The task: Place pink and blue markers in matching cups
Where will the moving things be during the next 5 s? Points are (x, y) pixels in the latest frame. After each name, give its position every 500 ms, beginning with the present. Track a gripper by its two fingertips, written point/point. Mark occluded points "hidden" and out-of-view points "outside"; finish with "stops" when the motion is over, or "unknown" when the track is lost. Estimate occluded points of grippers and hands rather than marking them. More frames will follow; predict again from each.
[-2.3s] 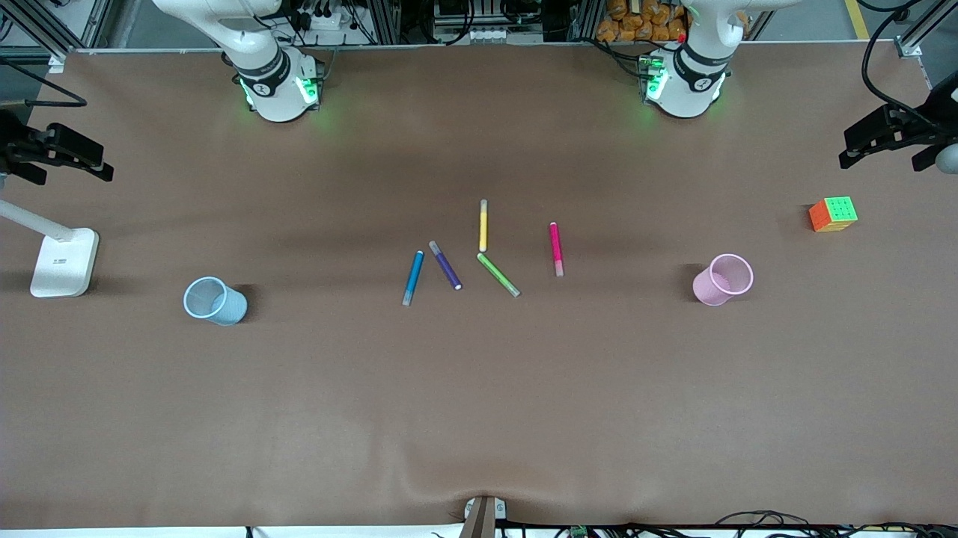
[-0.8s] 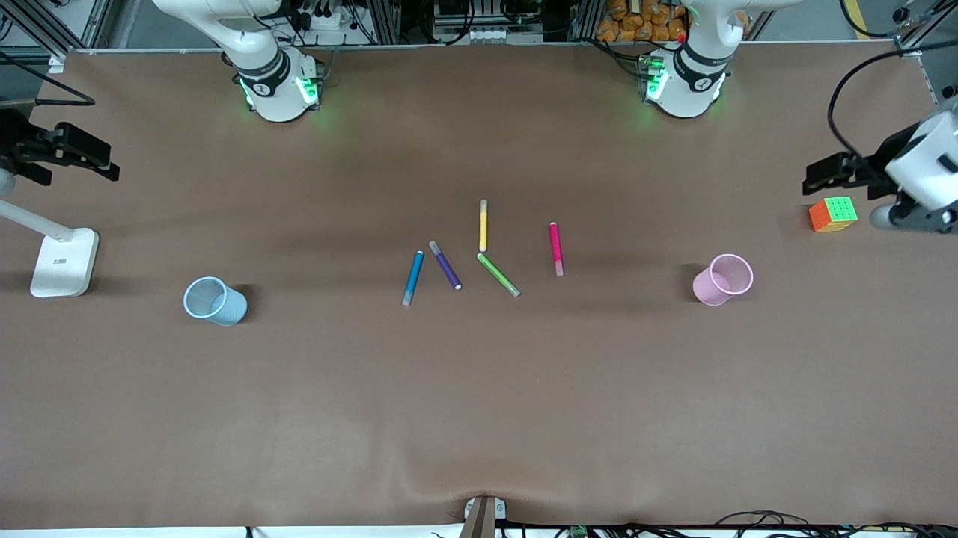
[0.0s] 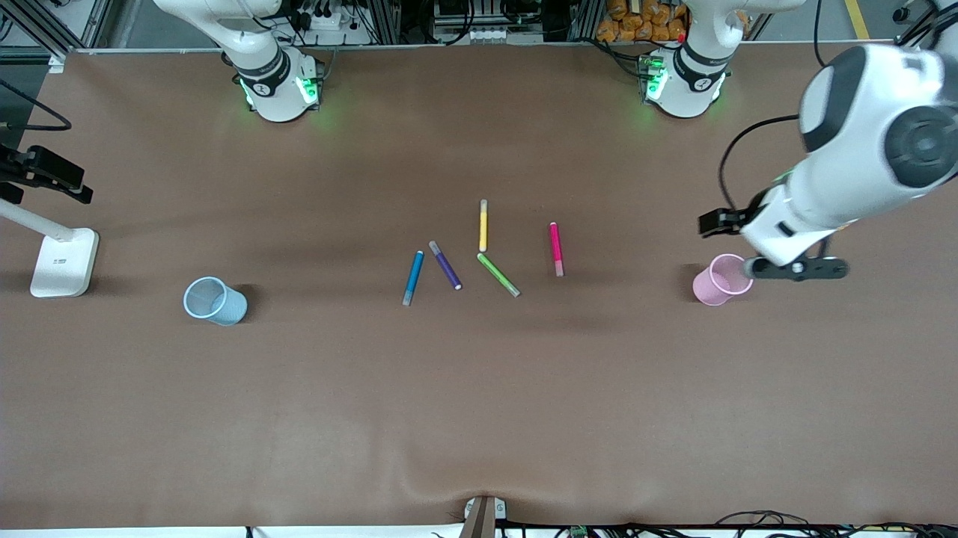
pink marker: (557, 250) (557, 250) (557, 250) (557, 250) (557, 250) (556, 250) (555, 250) (554, 251) (605, 261) (661, 271) (710, 279)
robot's left gripper: (706, 236)/(759, 235) (649, 256)/(697, 252) (605, 263)/(648, 256) (569, 266)/(609, 260) (552, 271)/(589, 265) (549, 268)/(578, 263) (555, 271)/(568, 269) (559, 273)/(566, 272) (595, 288)/(603, 287) (666, 300)/(674, 298) (715, 309)/(724, 308)
robot's right gripper: (24, 198)/(88, 198) (23, 199)/(87, 199) (25, 199)/(90, 198) (39, 195)/(103, 194) (59, 194)/(123, 189) (70, 191)/(133, 185) (75, 191)/(138, 184) (55, 194)/(119, 187) (33, 221)/(95, 205) (96, 275)/(149, 242) (230, 310)/(272, 276)

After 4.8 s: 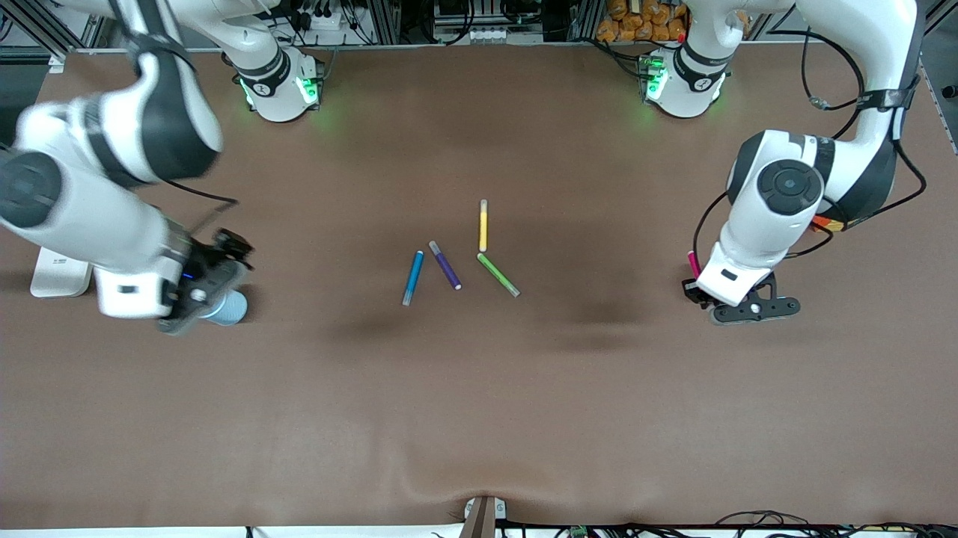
pink marker: (699, 278) (733, 282) (730, 279) (725, 278) stops
robot's left gripper: (707, 306)/(716, 305) (746, 310)/(755, 310) (744, 305)/(753, 305) (736, 304)/(745, 305) (729, 307)/(763, 308) (735, 311)/(785, 312) (740, 311)/(792, 312) (750, 294)/(806, 292) (773, 249)/(835, 243) (823, 194)/(891, 192) (826, 169)/(896, 171)
robot's right gripper: (202, 304)/(245, 267) (279, 304)/(323, 281) (344, 295)/(387, 286) (369, 295)/(411, 292) (376, 298)/(417, 297) (381, 296)/(421, 296) (385, 288)/(423, 290) (395, 287)/(433, 288) (401, 293)/(420, 293) (406, 295)/(413, 295) (379, 309)/(386, 308)

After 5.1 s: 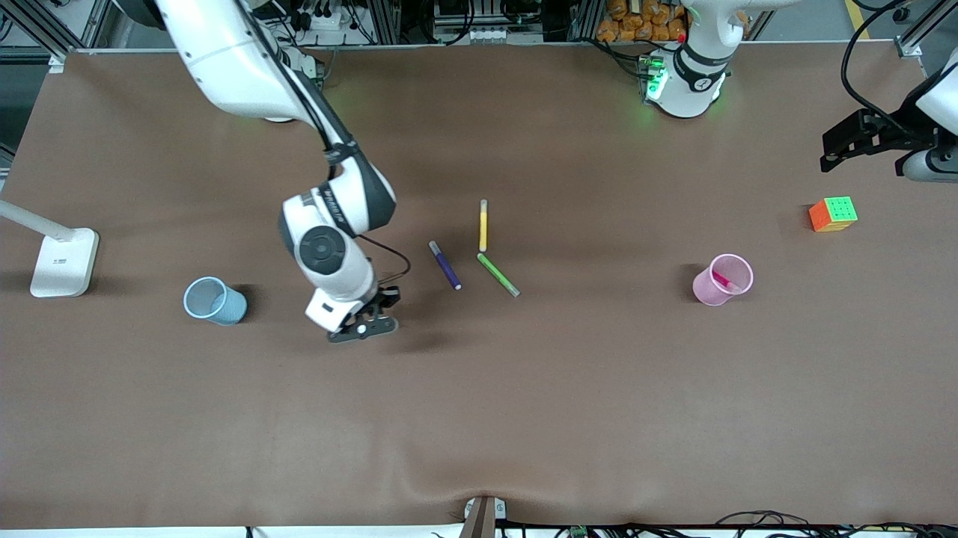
blue marker: hidden (296, 299) hidden hidden (228, 311) (215, 308) stops
robot's right gripper: (373, 311)/(381, 309) (329, 317)/(337, 314) (284, 320)/(293, 316) (267, 317)/(274, 310) (239, 316)/(242, 308) (229, 312)/(231, 304) (233, 305)/(233, 298) (216, 317)/(221, 282) (194, 321)/(212, 277) (164, 314)/(200, 276) (125, 260)/(177, 243)

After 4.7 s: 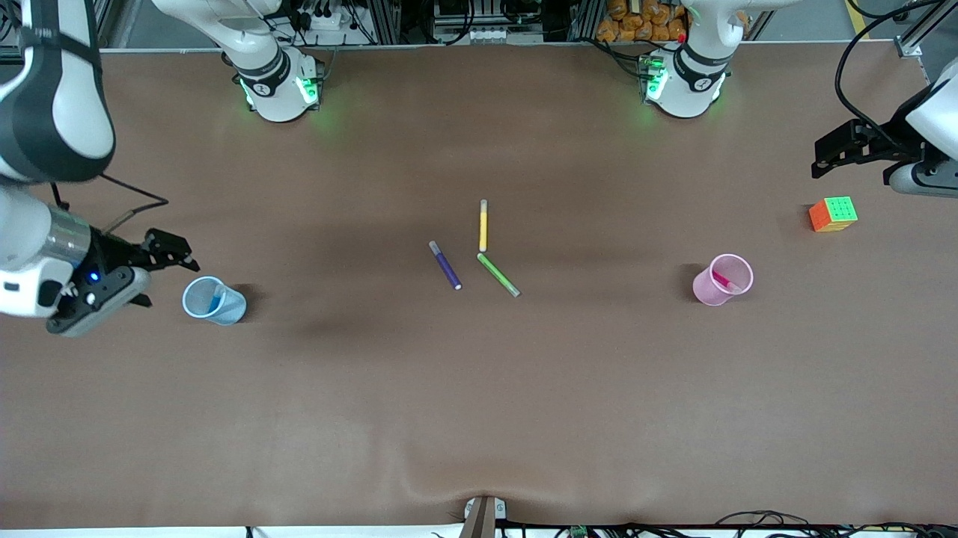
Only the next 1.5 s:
robot's right gripper: (150, 299)/(194, 267) (108, 235)/(163, 228) (72, 190)/(130, 187) (66, 181)/(125, 177)

